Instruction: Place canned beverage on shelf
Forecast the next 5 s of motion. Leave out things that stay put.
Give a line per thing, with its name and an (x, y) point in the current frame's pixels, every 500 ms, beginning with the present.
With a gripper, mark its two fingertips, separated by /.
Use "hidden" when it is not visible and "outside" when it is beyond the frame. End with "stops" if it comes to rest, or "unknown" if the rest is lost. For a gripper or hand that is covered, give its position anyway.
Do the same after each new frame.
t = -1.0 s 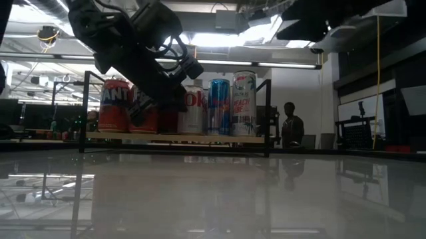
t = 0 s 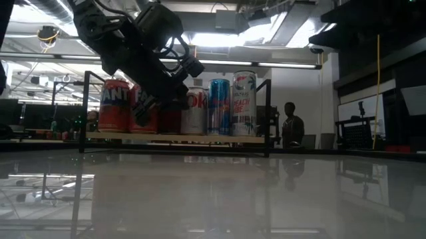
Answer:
robot's left gripper: (188, 107)/(188, 107) (193, 74)/(193, 74) outside (116, 19)/(116, 19) (112, 41)/(112, 41) (114, 59)/(114, 59) stops
robot's right gripper: (319, 20)/(308, 40) (341, 20)/(327, 41) (353, 21)/(339, 43) (347, 35)/(336, 54) (345, 38)/(331, 60) (343, 53)/(330, 69) (343, 53)/(330, 69) (343, 53)/(330, 69) (345, 52)/(331, 68) (349, 49)/(332, 67) (349, 49)/(332, 67)

